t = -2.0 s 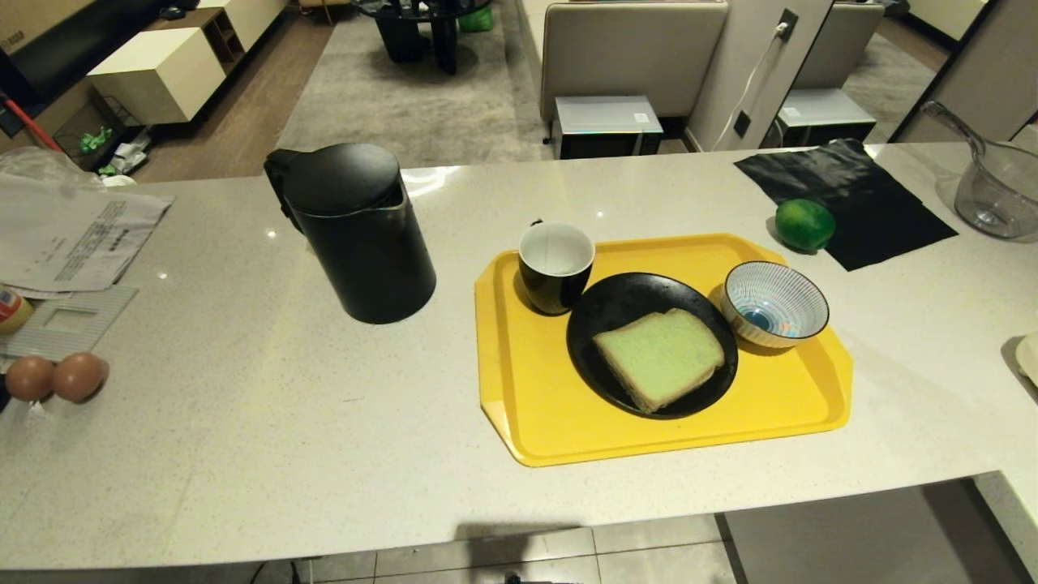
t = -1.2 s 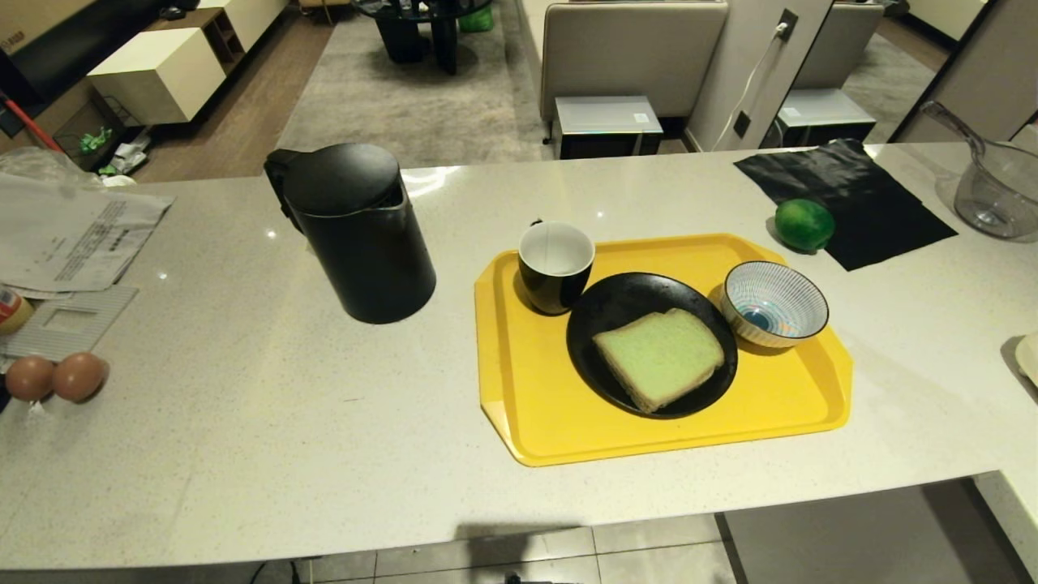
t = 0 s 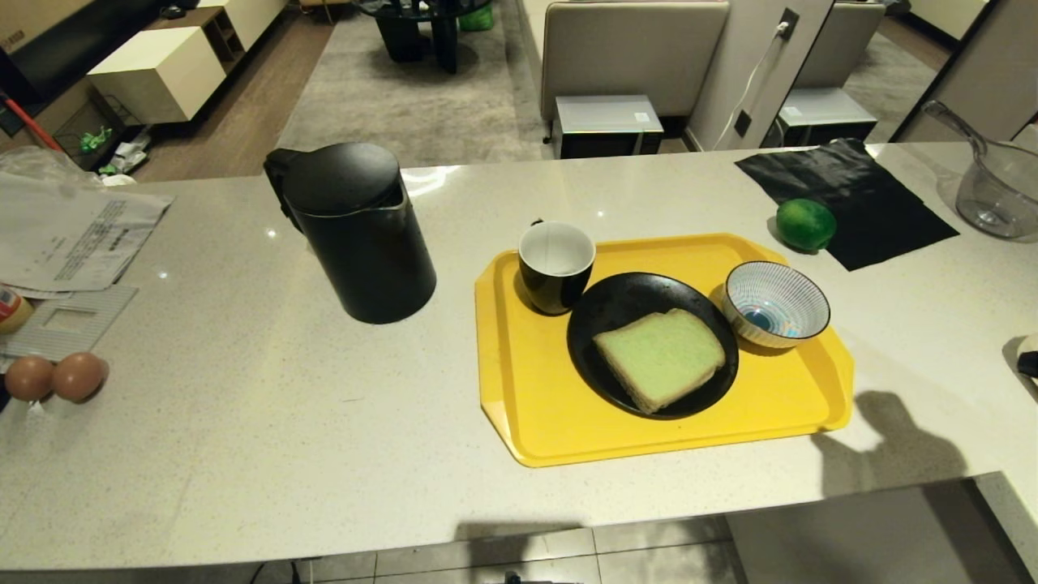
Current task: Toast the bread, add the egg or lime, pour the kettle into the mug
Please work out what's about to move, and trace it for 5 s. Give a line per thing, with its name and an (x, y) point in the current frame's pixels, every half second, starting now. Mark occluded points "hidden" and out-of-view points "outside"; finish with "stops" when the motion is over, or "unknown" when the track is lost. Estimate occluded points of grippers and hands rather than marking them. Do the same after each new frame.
robot's right gripper: outside (980, 388) (907, 399) (832, 410) (780, 421) (740, 429) (728, 448) (701, 411) (676, 404) (665, 380) (655, 377)

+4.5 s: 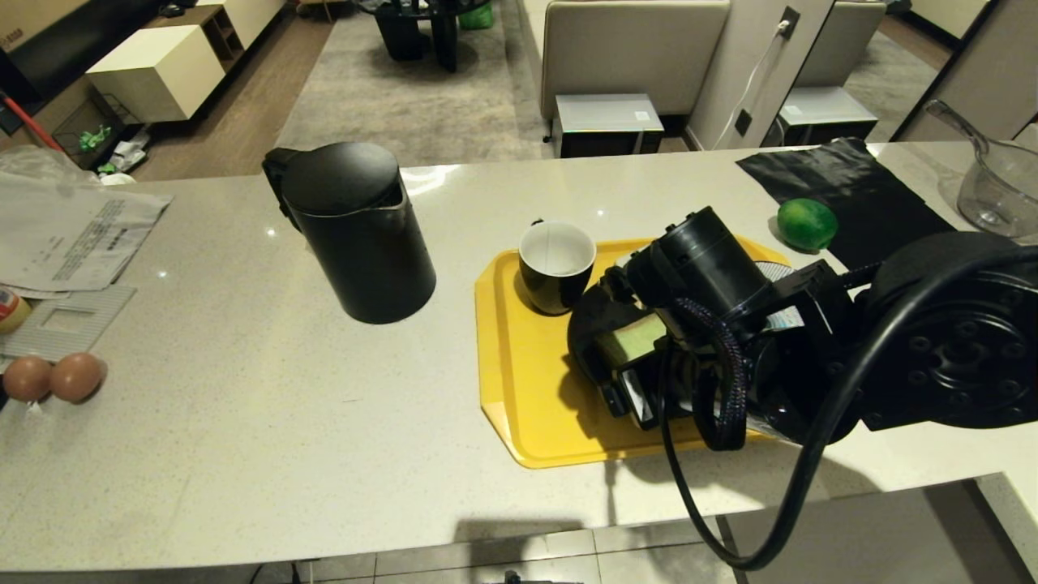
robot's right gripper: (664, 379) (655, 376) (648, 362) (652, 352) (656, 364) stops

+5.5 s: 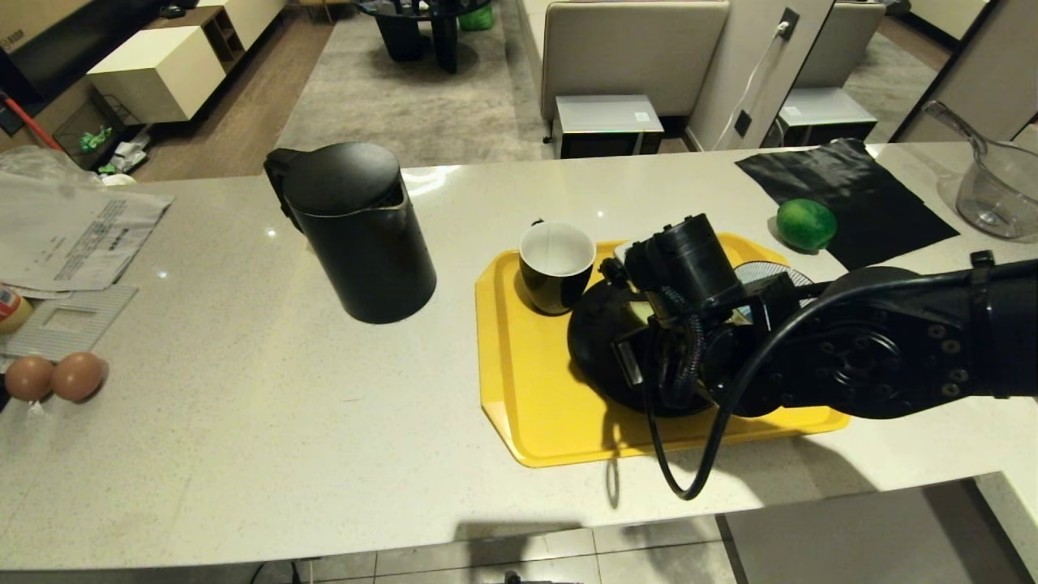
slice of green bread: hidden (683, 310) (705, 275) (763, 222) (834, 194) (863, 190) (892, 186) (918, 182) (938, 175) (966, 175) (1000, 177)
cream toaster: hidden hidden hidden (1030, 359) (1029, 357) (1025, 344) (1022, 331) (1018, 320) stops
robot's right gripper: (662, 344) (678, 314) (709, 280) (778, 216) (863, 186) (927, 174) (940, 171) (950, 169) (961, 168) (1009, 161) outside

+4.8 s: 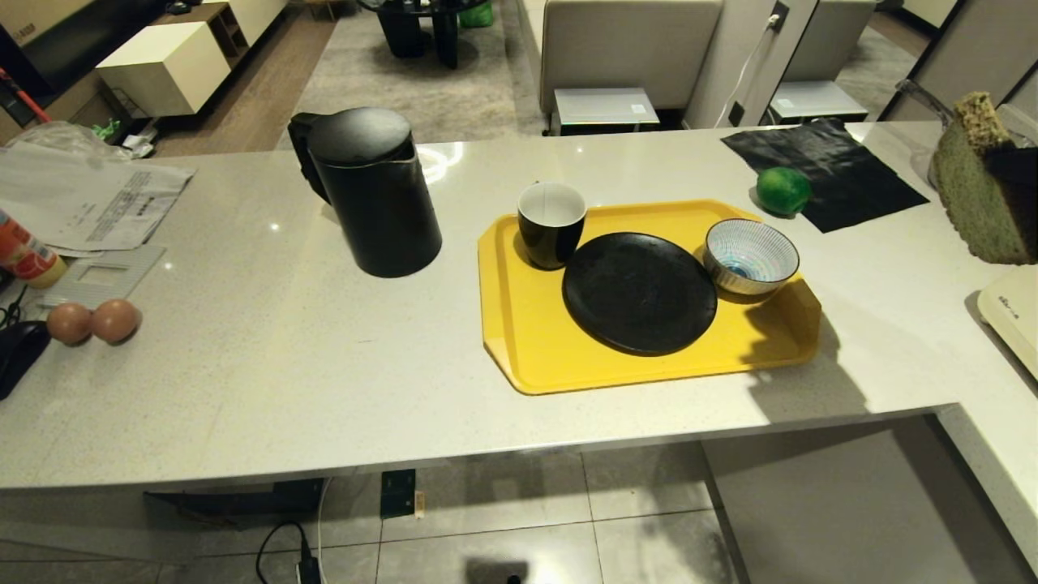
slice of green bread: (988, 180) (1015, 174) (1015, 179) (1010, 181) (981, 152) (956, 85) (952, 73) (952, 62) (967, 57) (983, 52) (995, 47)
cream toaster: (1015, 318) (1007, 314) (889, 248) (782, 194) (736, 183) stops
robot's right gripper: outside outside outside outside outside (995, 67) (973, 53) (997, 42) (1017, 41) outside outside

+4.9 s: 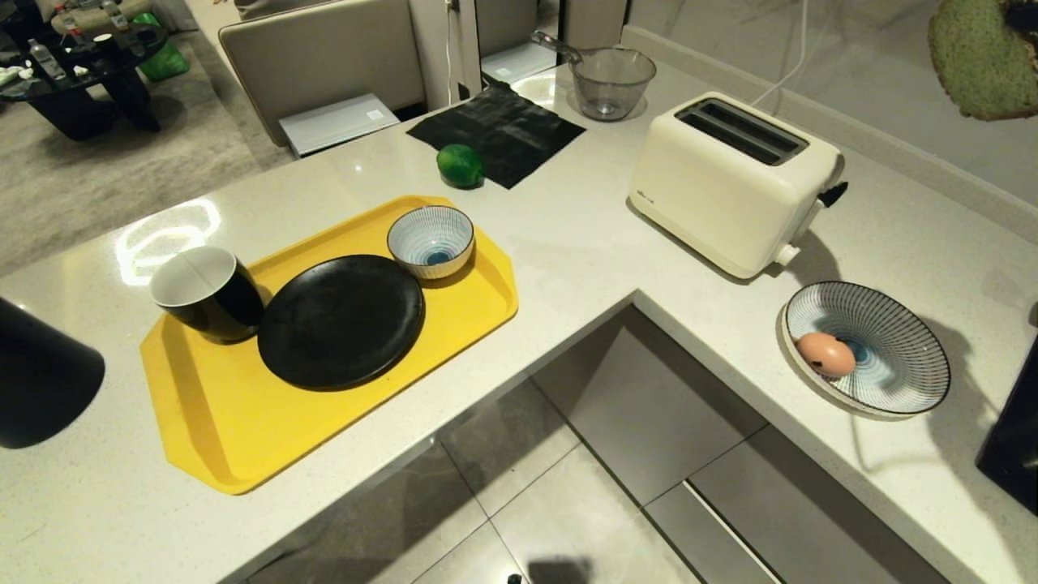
slice of green bread: (994, 49) (995, 43) (974, 41) (926, 58) (859, 95) (803, 127) (791, 135) (798, 137) stops
cream toaster: (736, 183) (749, 204) (753, 211) (753, 211) (753, 211) (753, 211) (754, 209) (760, 203) (760, 202) (755, 208) (753, 211)
robot's right gripper: outside outside outside (1004, 27) (891, 87) (841, 112) (829, 124) (833, 130) (837, 135) (840, 141) (849, 136)

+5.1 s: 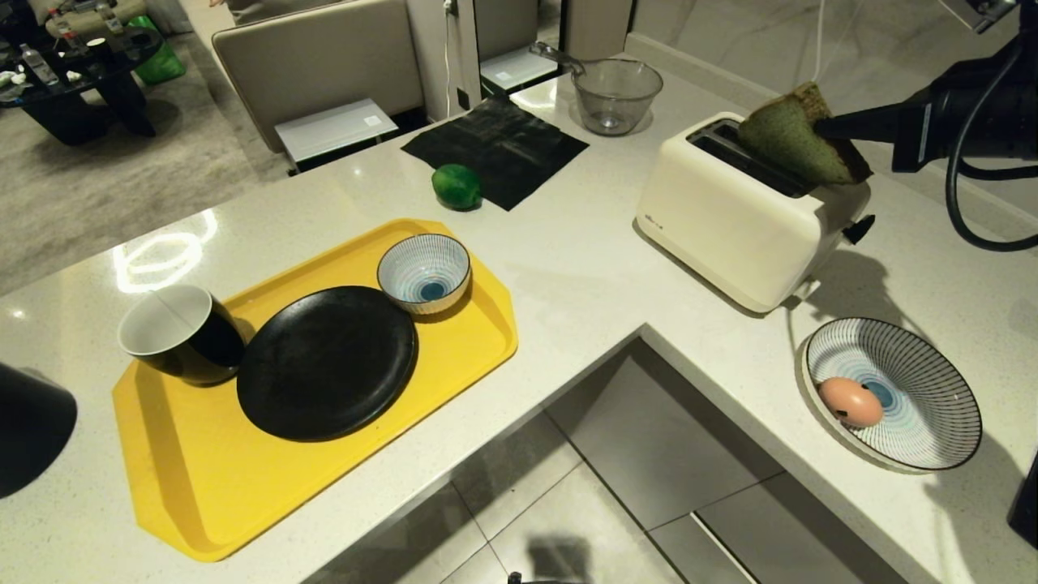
slice of green bread: (801, 140) (799, 146) (791, 152) (786, 147) (802, 132) (817, 120) (804, 130) (791, 140) (783, 144) (774, 149) (767, 152)
robot's right gripper: (852, 135) (847, 142) (835, 150) (828, 149) (836, 138) (871, 104) (859, 102) (839, 132) (825, 136) (818, 134) (804, 145)

